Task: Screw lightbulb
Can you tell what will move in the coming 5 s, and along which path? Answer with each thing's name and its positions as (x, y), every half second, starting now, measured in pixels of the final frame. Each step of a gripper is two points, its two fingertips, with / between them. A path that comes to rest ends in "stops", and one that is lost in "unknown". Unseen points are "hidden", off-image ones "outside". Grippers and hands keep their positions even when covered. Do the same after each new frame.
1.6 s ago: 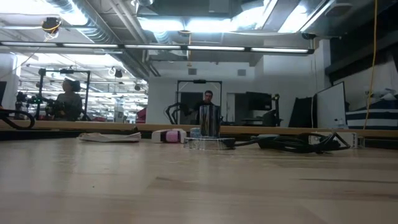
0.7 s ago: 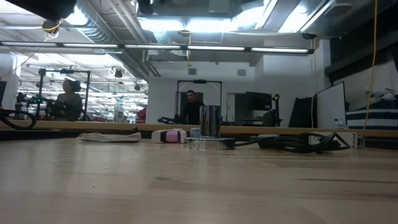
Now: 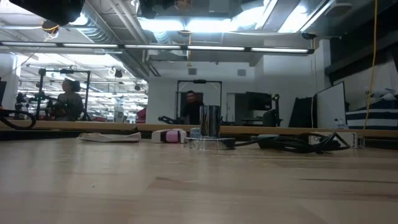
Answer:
white light bulb: (183, 1) (194, 18) (204, 35) (215, 52) (215, 37) (216, 30) (215, 32) (208, 28) (184, 12) (153, 4) (145, 19)
robot's left gripper: outside (217, 18)/(226, 9) (214, 71)/(222, 69) (220, 73)/(227, 69) (221, 60)/(228, 54) (228, 46)/(233, 37) (226, 54)/(232, 46) (223, 55)/(229, 48) (192, 31)/(197, 25) (160, 10)/(162, 1) (158, 35)/(159, 24)
robot's right gripper: outside outside (213, 17)/(212, 17) (226, 25)/(225, 21) (261, 15)/(257, 11) (239, 28)/(239, 24) (236, 23)/(236, 19) (259, 20)/(258, 16) (296, 31)/(293, 27) (322, 39)/(318, 37) (294, 54)/(293, 56)

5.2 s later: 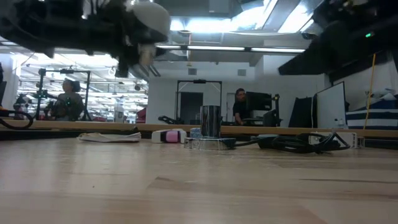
white light bulb: (147, 30) (188, 51) (201, 58) (210, 66) (212, 72) (212, 75) (211, 77) (210, 77) (205, 77) stops
robot's left gripper: (166, 49)/(168, 38) (204, 67)/(208, 57) (219, 76)/(225, 68) (223, 80)/(229, 73) (226, 88)/(232, 82) (226, 89)/(232, 85) (226, 96)/(232, 92) (225, 91)/(231, 88) (219, 95)/(225, 92) (219, 96)/(225, 93) (216, 99)/(225, 94)
robot's right gripper: (279, 58)/(280, 61) (257, 64)/(261, 68) (235, 44)/(241, 46) (223, 32)/(230, 34) (219, 29)/(225, 32) (219, 36)/(223, 39) (212, 44)/(216, 48) (213, 49)/(217, 53) (207, 52)/(211, 55) (203, 54)/(208, 57) (202, 54)/(207, 57)

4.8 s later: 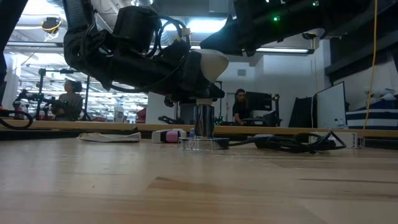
robot's left gripper: (219, 97)/(225, 93) (215, 98)/(225, 92) (195, 103)/(204, 100) (166, 103)/(174, 102) (150, 76)/(156, 61) (164, 68)/(170, 50) (168, 75)/(173, 60) (196, 83)/(202, 72) (200, 98)/(209, 89) (208, 88)/(218, 80) (209, 89)/(217, 83)

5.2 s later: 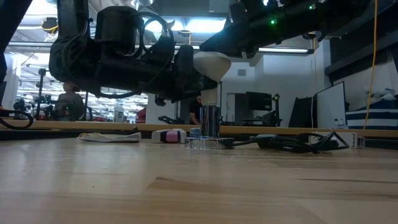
bundled black power cord: (299, 142) (299, 142) (299, 142) (299, 142) (299, 142) (298, 142) (298, 142) (298, 142) (297, 142) (290, 141) (266, 139)
robot's right gripper: (201, 52)/(206, 55) (199, 43)/(204, 47) (200, 44)/(205, 47) (202, 48)/(207, 52) (206, 46)/(213, 48) (209, 42)/(216, 43) (208, 34)/(215, 35) (227, 43)/(228, 44) (233, 132)/(236, 126) (238, 138)/(243, 131) (240, 134)/(245, 126)

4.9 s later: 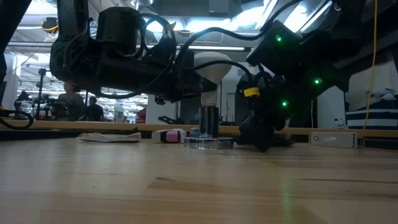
chrome lamp socket base: (208, 130) (208, 130) (208, 130) (209, 130) (214, 130) (219, 130) (219, 130) (219, 130) (219, 130) (218, 130) (211, 130)
bundled black power cord: (267, 139) (262, 139) (257, 138) (253, 138) (251, 138) (250, 138) (250, 138) (250, 138) (250, 138) (249, 138) (247, 138)
robot's right gripper: (240, 135)/(246, 128) (235, 115)/(240, 108) (218, 120)/(226, 115) (212, 130)/(220, 124) (222, 133)/(227, 124) (229, 126)/(232, 116) (226, 127)/(228, 117) (221, 116)/(224, 109) (232, 76)/(237, 71) (222, 95)/(228, 90) (218, 97)/(223, 92)

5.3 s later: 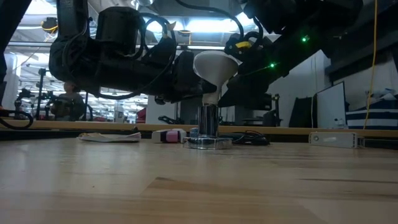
robot's left gripper: (209, 91)/(216, 88) (208, 96)/(215, 94) (208, 98)/(214, 96) stops
robot's right gripper: (218, 95)/(224, 89) (216, 92)/(221, 86) (217, 92)/(220, 86) (220, 94)/(222, 88) (216, 91)/(218, 84) (228, 100)/(231, 94) (223, 131)/(227, 122) (233, 129)/(238, 120) (232, 133)/(236, 124) (226, 134)/(231, 127) (226, 133)/(232, 126)

